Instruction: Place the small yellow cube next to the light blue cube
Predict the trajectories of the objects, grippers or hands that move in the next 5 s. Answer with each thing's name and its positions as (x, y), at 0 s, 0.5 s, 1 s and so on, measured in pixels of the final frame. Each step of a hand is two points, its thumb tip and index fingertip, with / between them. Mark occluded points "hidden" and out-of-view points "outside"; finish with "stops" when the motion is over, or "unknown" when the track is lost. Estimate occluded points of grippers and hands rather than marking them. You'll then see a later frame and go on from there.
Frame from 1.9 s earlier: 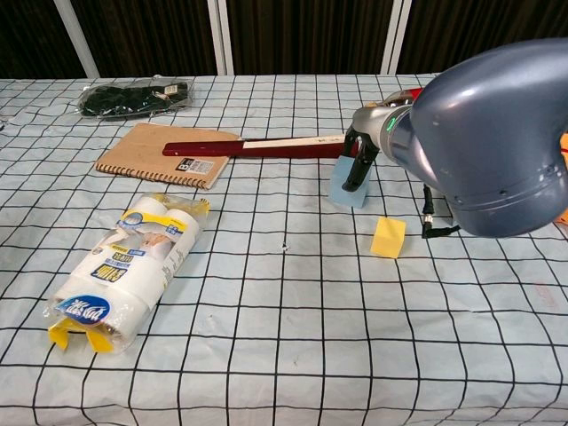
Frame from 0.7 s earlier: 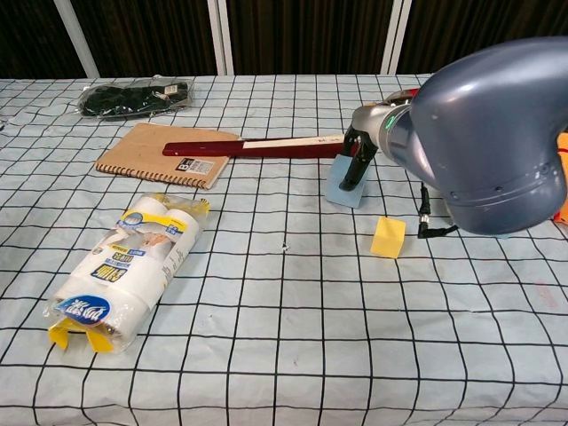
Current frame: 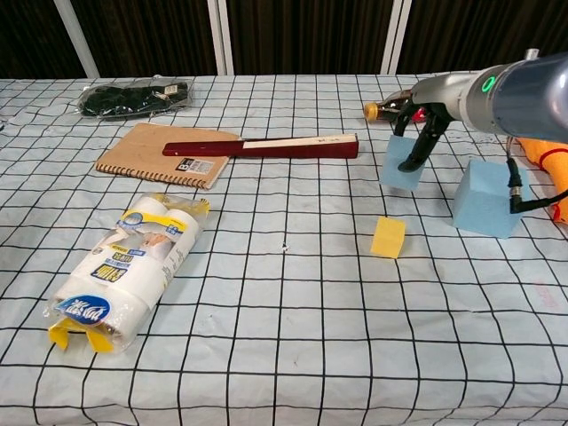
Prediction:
small light blue cube: (403, 163) (427, 176) (439, 187) (442, 189) (444, 191) (445, 193) stops
robot hand: (402, 168)/(397, 138) (426, 181)/(421, 151) (439, 191)/(432, 161) (441, 193)/(434, 164) (443, 196)/(436, 166) (444, 198)/(437, 168) (445, 199)/(437, 169) (448, 201)/(438, 169) (449, 202)/(438, 169) (448, 202)/(434, 165) (436, 192)/(417, 149)

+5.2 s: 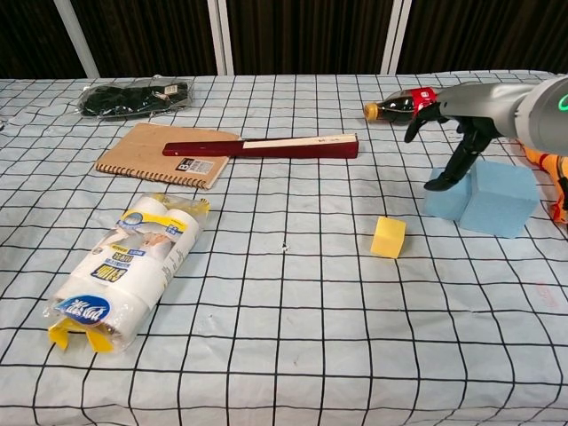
small yellow cube: (388, 237) (388, 237) (388, 237) (388, 237) (388, 237) (384, 233) (375, 224) (390, 176) (405, 165) (409, 176) (414, 185)
robot hand: (428, 186)/(407, 140) (415, 231)/(394, 180) (390, 252)/(376, 205) (386, 252)/(376, 212) (386, 254)/(379, 218) (385, 249)/(380, 214) (375, 238)/(370, 204) (390, 189)/(387, 159) (406, 175)/(403, 149) (410, 185)/(406, 159) (415, 195)/(412, 168)

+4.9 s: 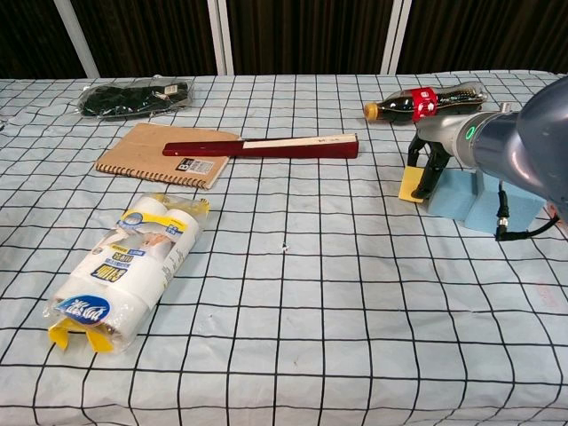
small yellow cube: (414, 185) (417, 185) (418, 187) (418, 189) (418, 189) (419, 190) (419, 190) (419, 190) (420, 190) (423, 190) (425, 190)
robot hand: (414, 194)/(411, 168) (417, 196)/(414, 170) (419, 197)/(415, 171) (417, 200)/(412, 175) (415, 200)/(409, 178) (412, 200)/(405, 178) (402, 203)/(394, 178) (407, 208)/(398, 183) (413, 210)/(403, 186) (417, 210)/(407, 187) (413, 212)/(402, 185)

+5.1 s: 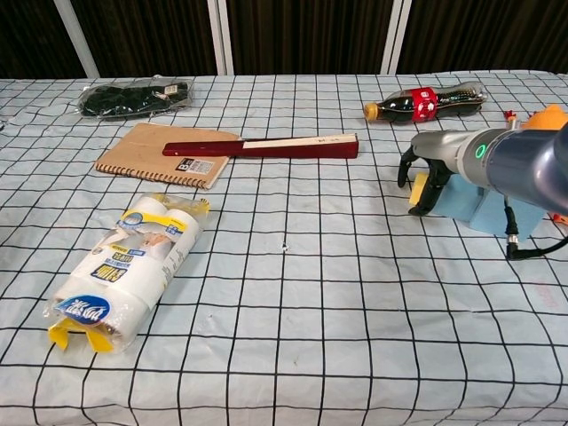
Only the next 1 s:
robot hand: (412, 212)/(400, 185) (424, 133)/(409, 73) outside

